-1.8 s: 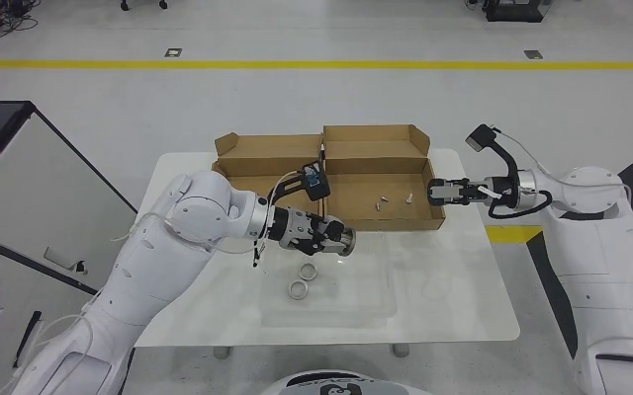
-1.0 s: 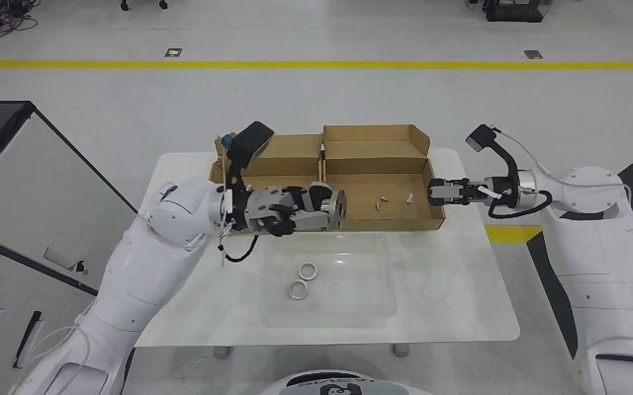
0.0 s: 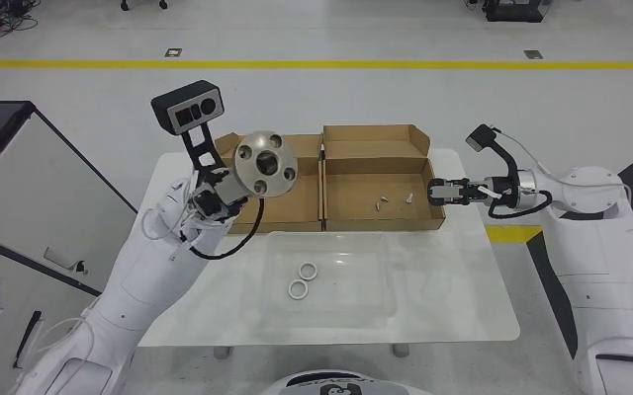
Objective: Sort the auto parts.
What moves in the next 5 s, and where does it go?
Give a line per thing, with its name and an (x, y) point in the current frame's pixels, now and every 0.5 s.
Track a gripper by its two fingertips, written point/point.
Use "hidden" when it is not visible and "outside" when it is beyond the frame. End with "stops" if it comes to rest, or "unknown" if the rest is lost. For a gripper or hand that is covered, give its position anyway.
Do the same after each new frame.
metal flange hub: (265, 164) (218, 135) (257, 158) (267, 172) (239, 174) (276, 172) (200, 147) (149, 123) (141, 118) (184, 124) (224, 118)
robot's left gripper: (274, 162)/(262, 170) (232, 135)/(216, 142) (295, 159)/(285, 166) (277, 168)/(264, 177) (241, 167)/(223, 177) (282, 164)/(271, 172) (226, 151)/(209, 160) (162, 119)/(141, 127) (162, 119)/(141, 127) (202, 126)/(182, 133) (237, 121)/(220, 126)

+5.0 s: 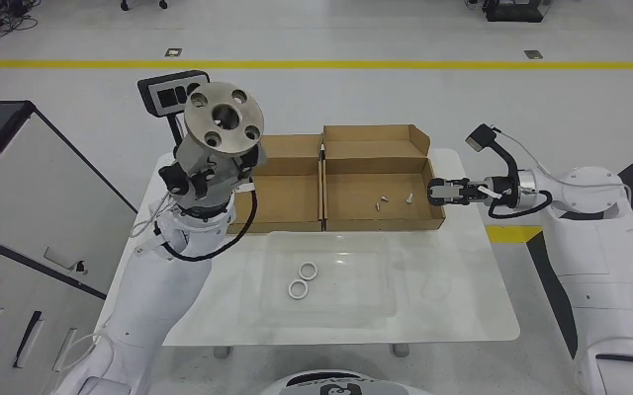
metal flange hub: (224, 118) (302, 91) (308, 110) (296, 141) (296, 162) (300, 180) (300, 190) (294, 192) (290, 197) stops
robot's left gripper: (237, 121)/(220, 126) (308, 83)/(303, 82) (312, 121)/(315, 122) (289, 142)/(293, 144) (290, 161)/(295, 164) (294, 184)/(298, 187) (295, 189)/(299, 192) (288, 187)/(292, 190) (286, 192)/(289, 196) (277, 174)/(306, 201) (284, 147)/(313, 183)

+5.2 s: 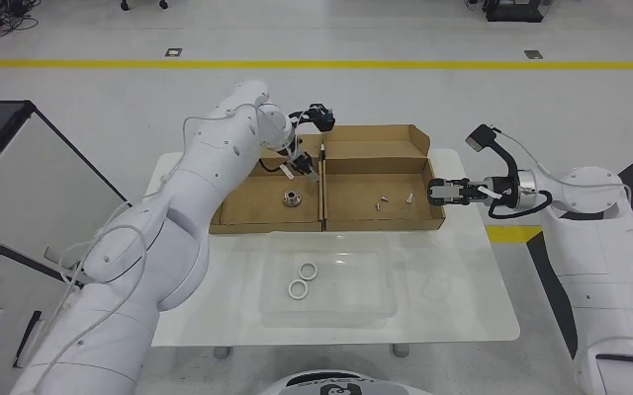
robot's left gripper: (291, 145)/(317, 182) (299, 161)/(328, 203) (297, 196)/(324, 247) (299, 216)/(323, 269) (302, 226)/(318, 283) (308, 248)/(316, 294) (306, 257)/(308, 283) (310, 256)/(310, 280) (308, 254)/(308, 274) (306, 255)/(306, 271) (313, 259)/(313, 278)

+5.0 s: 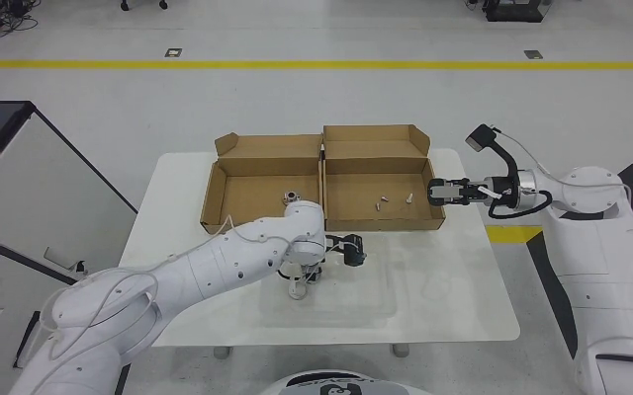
silver metal ring: (311, 275) (311, 275) (313, 272) (322, 259) (330, 248) (329, 219) (319, 202) (305, 188) (301, 185) (291, 181) (243, 159)
robot's left gripper: (313, 259)/(313, 278) (310, 258)/(311, 277) (311, 265)/(311, 265) (323, 249)/(323, 250) (328, 237)/(328, 238) (328, 208)/(328, 208) (332, 186)/(332, 186) (322, 166)/(321, 167) (318, 163)/(318, 164) (316, 163)/(316, 164) (266, 133)/(265, 134)

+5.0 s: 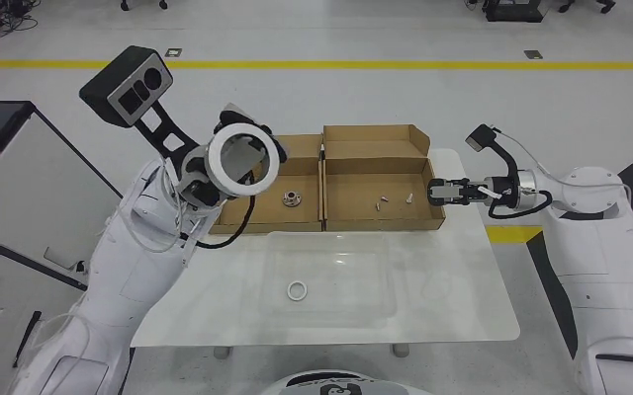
silver metal ring: (243, 159) (183, 126) (279, 169) (232, 152) (237, 148) (242, 152) (241, 129) (276, 117) (275, 134) (274, 151) (269, 176)
robot's left gripper: (266, 133)/(265, 134) (210, 98)/(209, 99) (297, 146)/(296, 148) (234, 119)/(233, 120) (279, 132)/(278, 133) (246, 118)/(245, 119) (239, 114)/(238, 115) (291, 81)/(291, 81) (301, 105)/(301, 106) (275, 145)/(276, 146) (267, 172)/(267, 172)

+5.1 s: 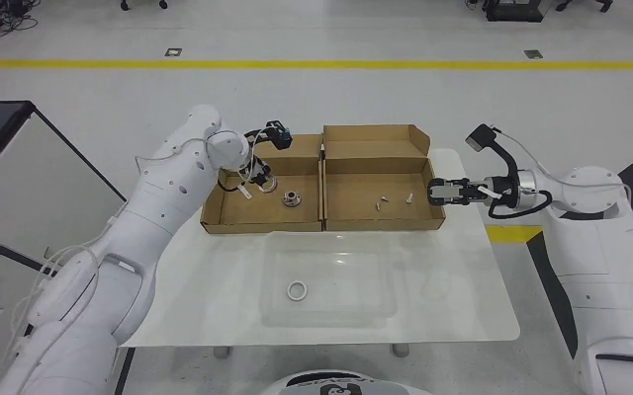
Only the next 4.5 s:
silver metal ring: (267, 183) (274, 189) (271, 198) (271, 197) (271, 197) (271, 197) (271, 197) hidden hidden (271, 197)
robot's left gripper: (264, 179)/(264, 179) (271, 185)/(271, 185) (269, 194)/(269, 194) (266, 187)/(275, 201) (263, 153)/(287, 190) (280, 137)/(299, 179) (294, 158)/(312, 208) (294, 198)/(306, 257) (293, 205)/(302, 266) (295, 224)/(300, 286)

